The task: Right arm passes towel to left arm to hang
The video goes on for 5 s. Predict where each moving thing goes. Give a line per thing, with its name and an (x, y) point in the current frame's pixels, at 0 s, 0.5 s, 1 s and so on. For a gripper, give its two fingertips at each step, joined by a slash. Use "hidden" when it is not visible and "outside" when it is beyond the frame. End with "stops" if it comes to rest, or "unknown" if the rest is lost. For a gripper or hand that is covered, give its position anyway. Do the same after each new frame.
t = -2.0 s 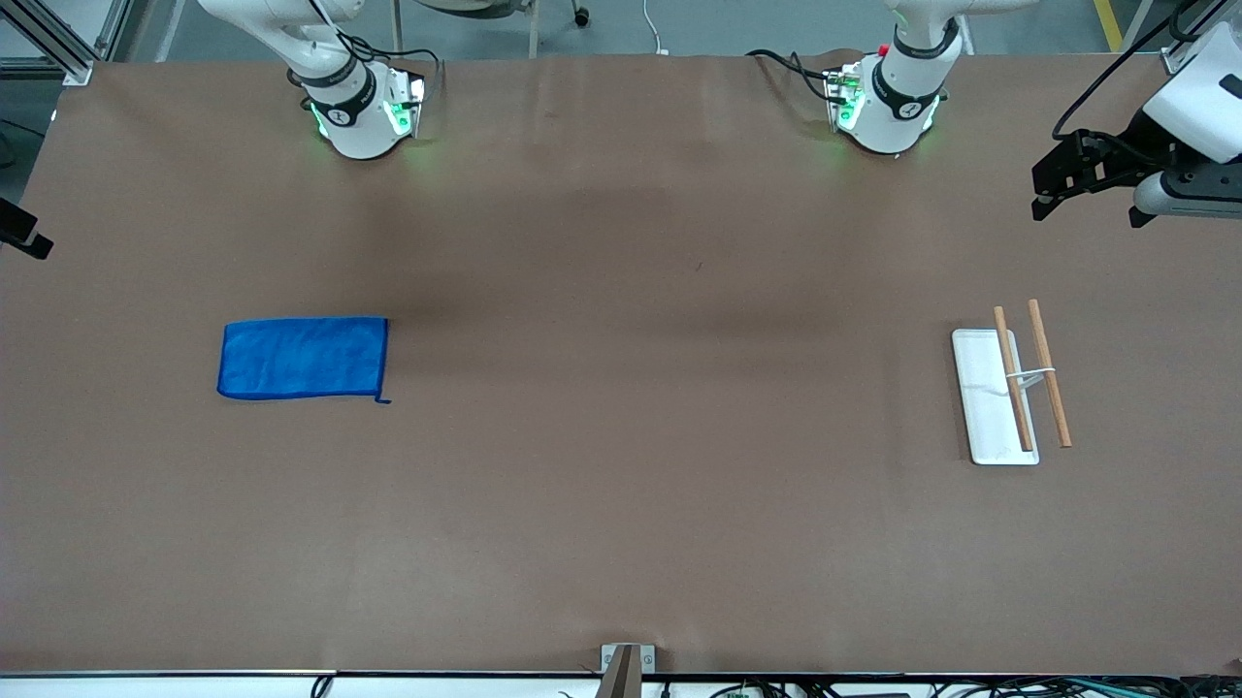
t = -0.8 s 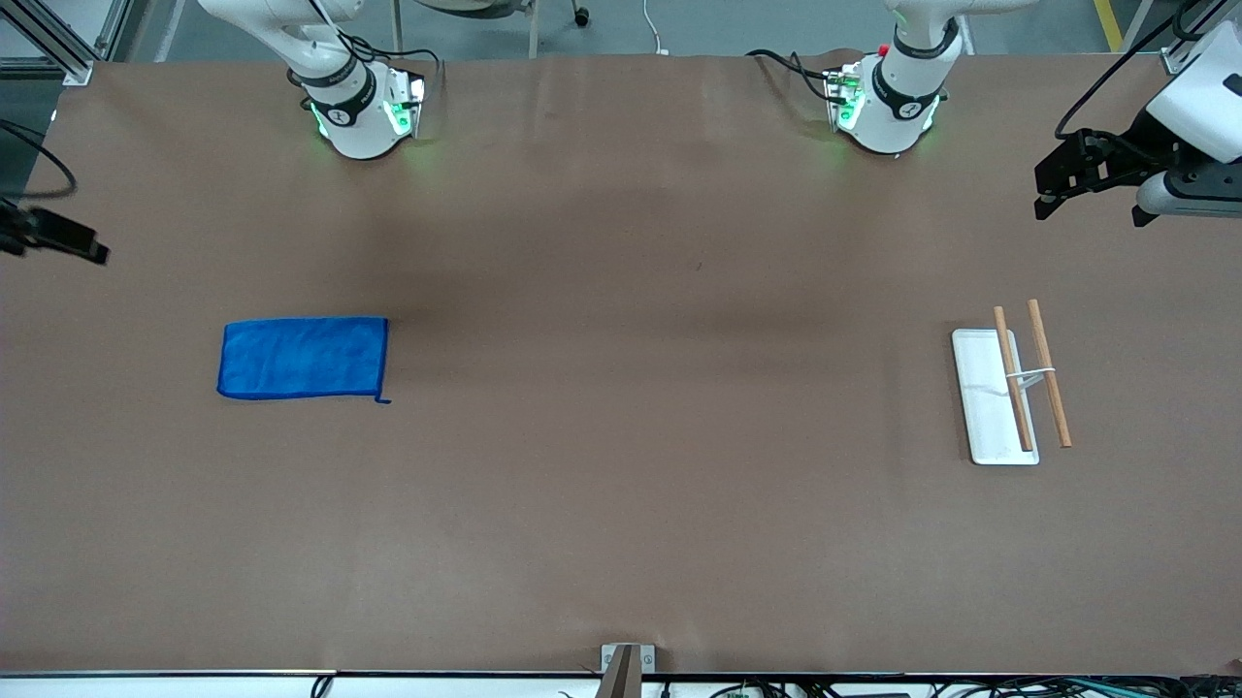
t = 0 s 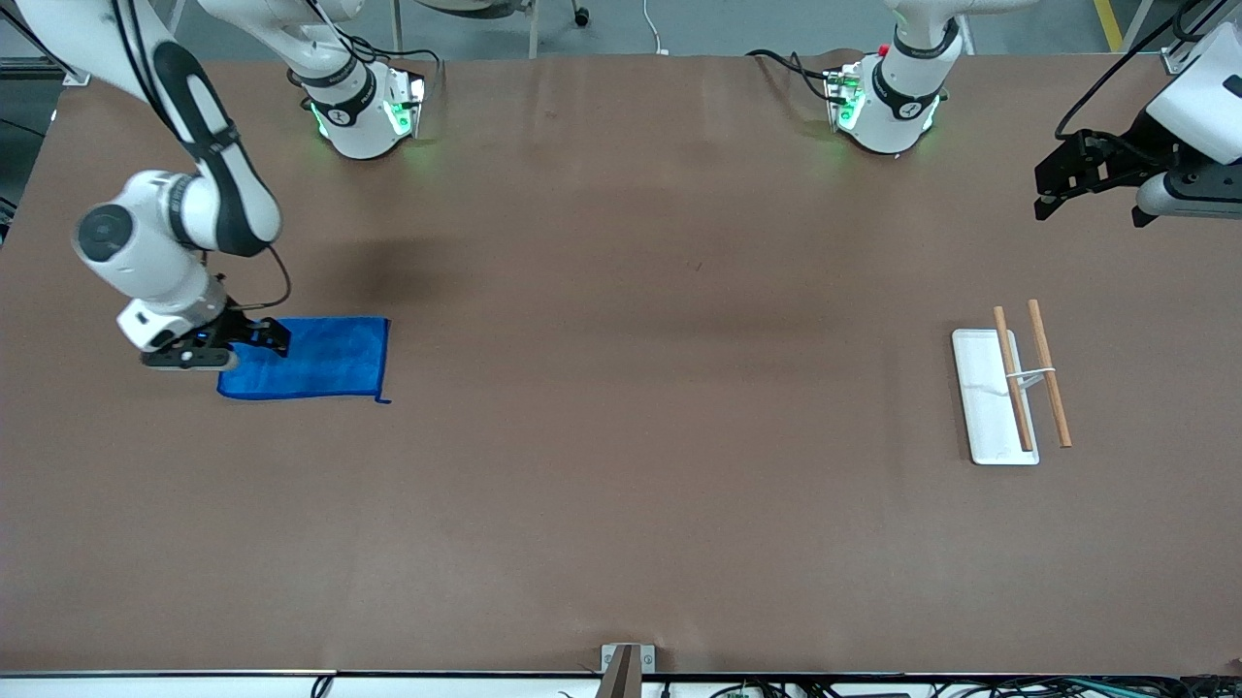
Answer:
blue towel: (303, 359) (303, 359) (301, 361) (301, 358) (304, 356) (384, 356) (518, 344) (618, 310) (669, 274) stops
robot's left gripper: (1040, 214)/(1130, 220) (1040, 214)/(1131, 220) (1041, 214)/(1131, 220) (1041, 214)/(1131, 220) (1046, 217)/(1134, 223) (971, 255)/(1024, 270) (841, 317)/(861, 326) (763, 343)/(759, 332) (736, 335)/(718, 328) (726, 302)/(702, 302) (709, 288)/(687, 289)
robot's right gripper: (226, 351)/(277, 350) (260, 354)/(306, 351) (275, 357)/(293, 356) (284, 349)/(288, 349) (249, 340)/(253, 340) (353, 350)/(356, 350) (495, 345)/(498, 344) (610, 289)/(612, 288) (657, 255)/(659, 255) stops

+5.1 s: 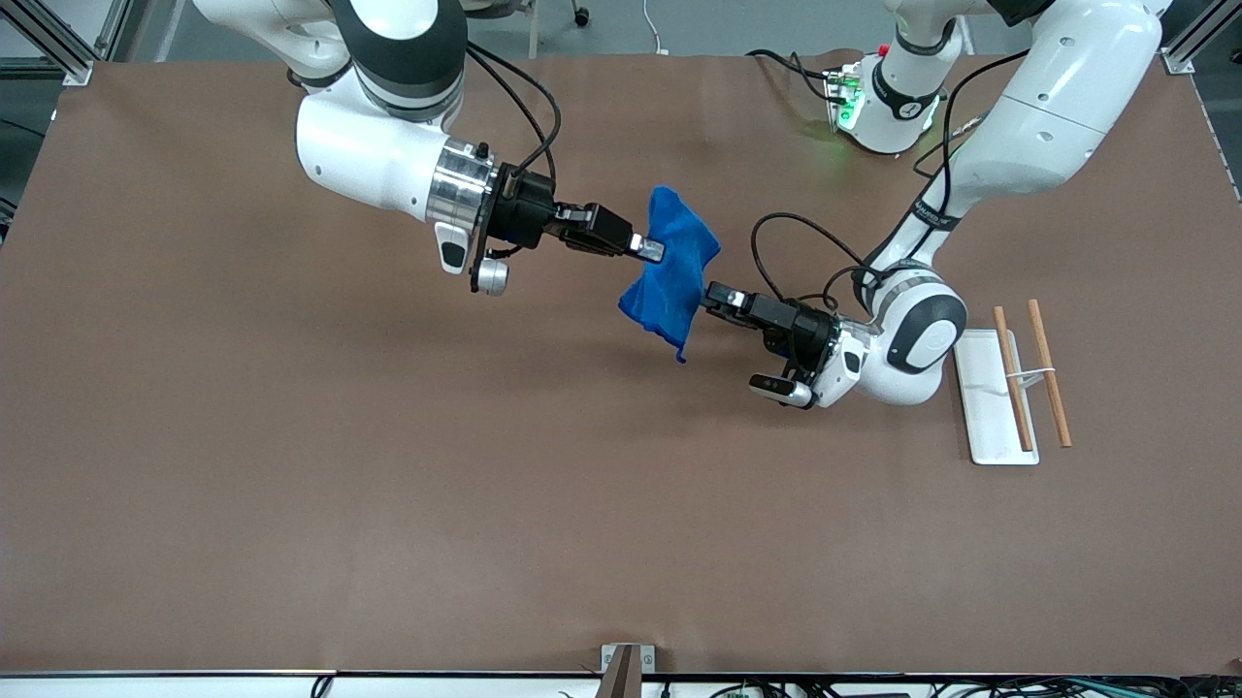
blue towel: (671, 271) (673, 274) (679, 281) (709, 318) (818, 362) (888, 377) (967, 381) (951, 360) (994, 358) (1037, 360) (1053, 370)
robot's left gripper: (708, 288)/(687, 289) (700, 288)/(687, 289) (696, 297)/(695, 297) (725, 319)/(725, 319) (827, 350)/(828, 350) (922, 372)/(924, 371) (984, 364)/(985, 363) (988, 347)/(989, 346) (1036, 344)/(1038, 344) (1094, 343)/(1096, 343) (1119, 357)/(1121, 357)
robot's right gripper: (660, 253)/(662, 253) (660, 253)/(662, 253) (660, 253)/(662, 253) (631, 274)/(642, 271) (506, 333)/(541, 326) (282, 366)/(333, 368) (72, 286)/(138, 300) outside/(39, 248) outside/(60, 246) outside/(41, 243) outside/(38, 245)

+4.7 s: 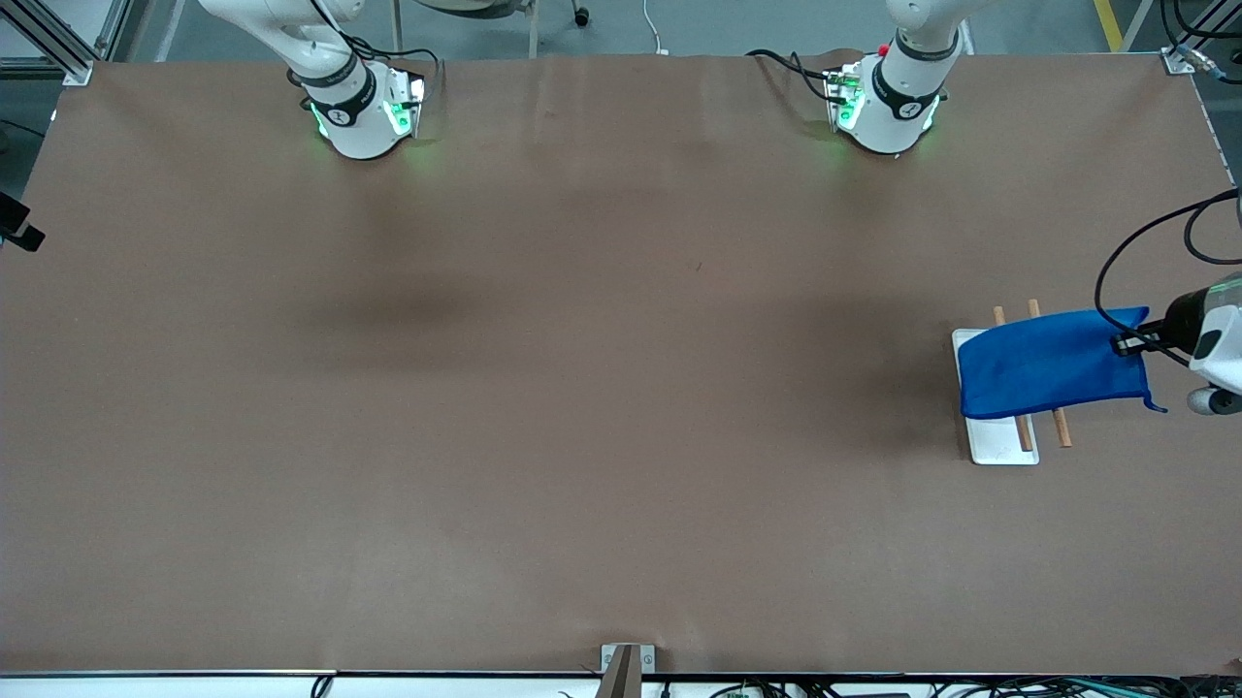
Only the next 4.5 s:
blue towel: (1052, 363) (1054, 374) (1059, 373) (1040, 373) (1017, 376) stops
robot's left gripper: (1114, 346)/(1116, 346) (1116, 365)/(1118, 364) (1131, 365)/(1135, 364) (1133, 373)/(1139, 372) (1124, 380)/(1142, 375) (1118, 394)/(1175, 383) (1107, 345)/(1181, 334) (1118, 280)/(1207, 273) (1099, 258)/(1195, 260) (1049, 213)/(1141, 215)

